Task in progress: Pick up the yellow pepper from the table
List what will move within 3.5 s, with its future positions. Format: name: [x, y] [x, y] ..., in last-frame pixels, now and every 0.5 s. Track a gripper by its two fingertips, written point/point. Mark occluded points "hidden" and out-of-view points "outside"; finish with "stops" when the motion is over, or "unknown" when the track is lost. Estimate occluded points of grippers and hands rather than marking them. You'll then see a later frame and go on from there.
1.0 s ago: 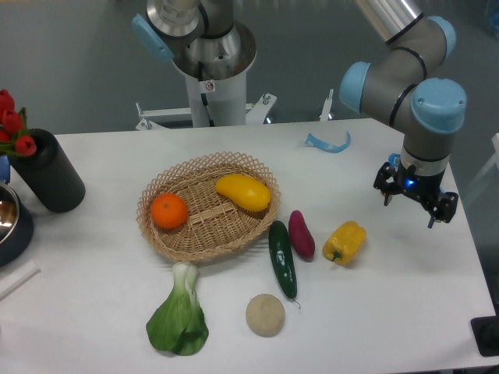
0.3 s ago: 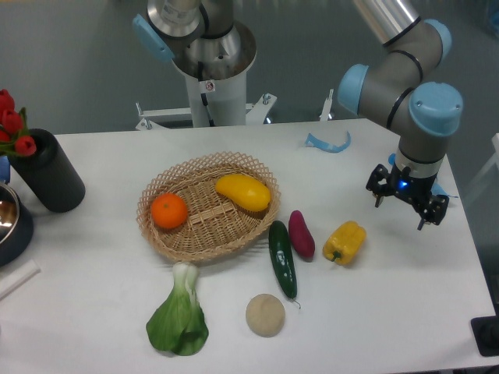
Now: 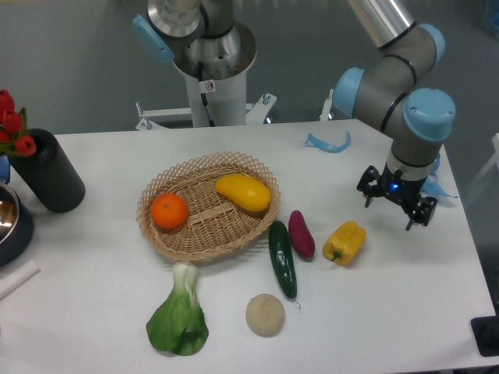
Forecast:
yellow pepper: [345, 242] [345, 242] [345, 242] [344, 242] [344, 242] [353, 236] [380, 227] [400, 222]
gripper: [409, 226]/[370, 206] [387, 225]/[351, 203] [374, 230]/[340, 208] [370, 235]/[337, 212] [367, 244]/[338, 225] [363, 235]/[350, 227] [396, 220]/[382, 213] [419, 218]/[404, 211]

